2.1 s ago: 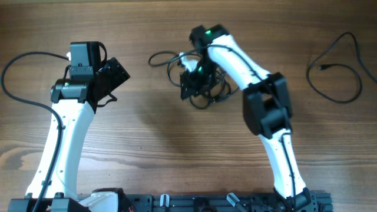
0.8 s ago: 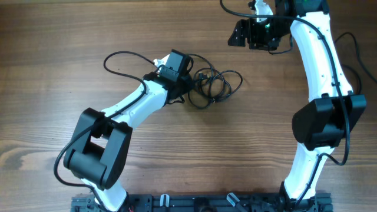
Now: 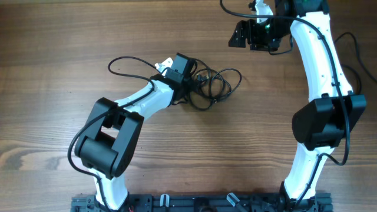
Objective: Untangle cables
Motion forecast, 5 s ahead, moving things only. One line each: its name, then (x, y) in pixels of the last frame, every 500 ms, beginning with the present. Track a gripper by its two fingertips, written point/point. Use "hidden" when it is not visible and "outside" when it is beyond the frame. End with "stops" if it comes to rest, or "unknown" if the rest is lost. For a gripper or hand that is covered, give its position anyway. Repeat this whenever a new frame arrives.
long black cable: (212, 85) (216, 86) (219, 81) (226, 67) (226, 53) (188, 68) (178, 58) (181, 59) (181, 59) (181, 59) (183, 63)
short knotted black cable: (206, 88) (209, 88) (212, 85) (214, 72) (209, 59) (177, 74) (171, 71) (176, 78) (176, 78) (176, 77) (172, 81)
robot's left gripper: (183, 88)/(189, 84) (191, 83)/(192, 83) (198, 67)/(199, 66) (191, 57)/(191, 56) (175, 70)/(176, 69) (132, 86)/(134, 86) (148, 93)/(164, 90) (171, 76)/(191, 77) (169, 54)/(181, 51) (172, 60)/(180, 58) (182, 61)/(182, 61)
robot's right gripper: (230, 44)/(250, 47) (229, 45)/(250, 48) (214, 51)/(236, 52) (230, 45)/(232, 46) (233, 30)/(233, 30) (253, 24)/(253, 24) (249, 24)/(266, 26) (246, 25)/(266, 28) stops

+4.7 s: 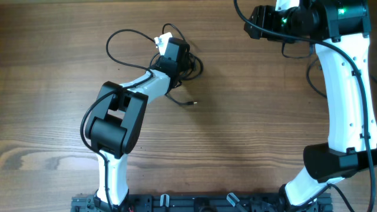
long black cable: (181, 59) (184, 66) (186, 72) (188, 70) (206, 61) (238, 82) (282, 87) (343, 77) (358, 87) (355, 97) (355, 97)
short knotted black cable: (176, 77) (170, 83) (163, 83) (153, 67) (141, 50) (134, 71) (142, 86) (158, 91) (166, 94) (166, 96) (161, 95)
robot's left gripper: (176, 57)/(178, 57) (182, 57)/(182, 57) (184, 59)/(184, 59) (158, 42)/(158, 42) (120, 37)/(120, 37) (101, 61)/(101, 61) (147, 66)/(147, 66) (159, 71)/(159, 71) (159, 72)/(159, 72) (167, 76)/(173, 73) (147, 83)/(173, 72)
robot's right gripper: (245, 27)/(265, 30) (244, 28)/(263, 30) (199, 52)/(216, 51) (217, 60)/(218, 60) (260, 55)/(261, 55) (275, 55)/(275, 55) (270, 25)/(270, 25) outside outside outside (268, 22)/(291, 35)

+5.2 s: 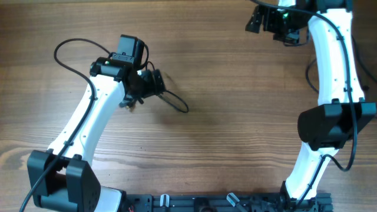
short knotted black cable: (159, 94) (159, 94) (159, 94) (160, 89) (267, 64) (342, 47) (366, 48) (362, 53) hidden hidden (361, 48)
robot's left gripper: (133, 98)/(160, 88) (109, 90)/(133, 72) (93, 91)/(113, 69) (93, 90)/(113, 69) (93, 91)/(113, 69) (93, 91)/(113, 69) (103, 84)/(124, 64) (111, 78)/(133, 61) (117, 75)/(140, 59) stops
robot's right gripper: (247, 29)/(273, 37) (222, 43)/(245, 41) (163, 95)/(178, 84) (163, 94)/(166, 93) (225, 19)/(226, 19) (371, 21)/(371, 21) outside (368, 22)/(373, 49) (282, 34)/(308, 45) (262, 61)/(290, 70) (259, 63)/(291, 53)

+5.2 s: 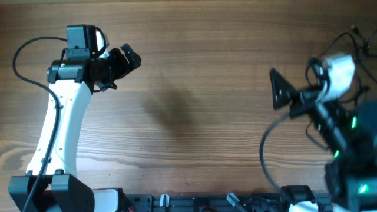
robot's left gripper: (117, 75)/(140, 59) (117, 75)/(140, 59) (117, 75)/(140, 59) (116, 78)/(139, 61) (90, 75)/(118, 61) (93, 104)/(122, 100) (95, 108)/(126, 106) (99, 115)/(129, 112) stops
robot's right gripper: (272, 72)/(310, 62) (269, 104)/(301, 97) (263, 111)/(291, 107) stops

